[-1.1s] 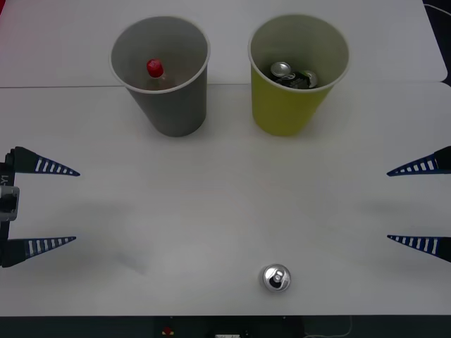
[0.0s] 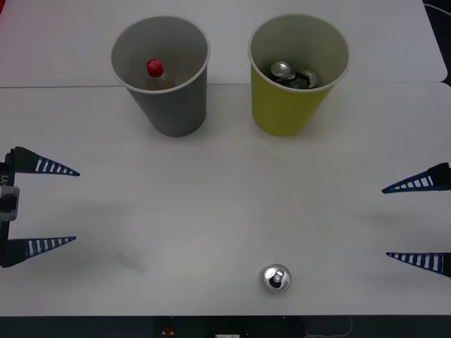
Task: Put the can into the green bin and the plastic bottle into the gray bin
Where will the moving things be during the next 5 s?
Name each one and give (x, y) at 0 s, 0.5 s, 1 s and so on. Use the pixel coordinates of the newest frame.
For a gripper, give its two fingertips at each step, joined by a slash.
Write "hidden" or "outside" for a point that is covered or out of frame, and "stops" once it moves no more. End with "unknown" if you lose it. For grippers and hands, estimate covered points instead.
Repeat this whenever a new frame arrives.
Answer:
black Pepsi can: (276, 278) (276, 278) (276, 278) (276, 278) (276, 278) (276, 278) (277, 277) (279, 272) (283, 261) (287, 250) (309, 224)
robot's right gripper: (391, 252)/(386, 193) (387, 269)/(375, 210) (369, 281)/(358, 223) (344, 296)/(335, 239) (309, 301)/(305, 246) (273, 306)/(273, 252) (267, 295)/(268, 261) (267, 278)/(267, 275) (268, 268)/(268, 265) (273, 246)/(273, 243) (294, 212)/(295, 210)

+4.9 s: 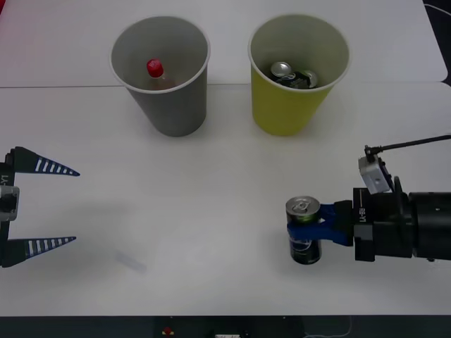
black Pepsi can: (304, 230) (346, 186) (363, 115) (378, 42) (351, 36) (322, 34) (296, 74) (295, 74) (289, 82) stops
robot's right gripper: (289, 218)/(290, 216) (330, 168)/(332, 167) (369, 80)/(370, 79) (363, 24)/(365, 24) (331, 6)/(333, 5) (307, 7)/(323, 3) (303, 12)/outside (321, 49)/(343, 21) (348, 127)/(355, 77) (366, 181)/(365, 123) (376, 218)/(372, 158)

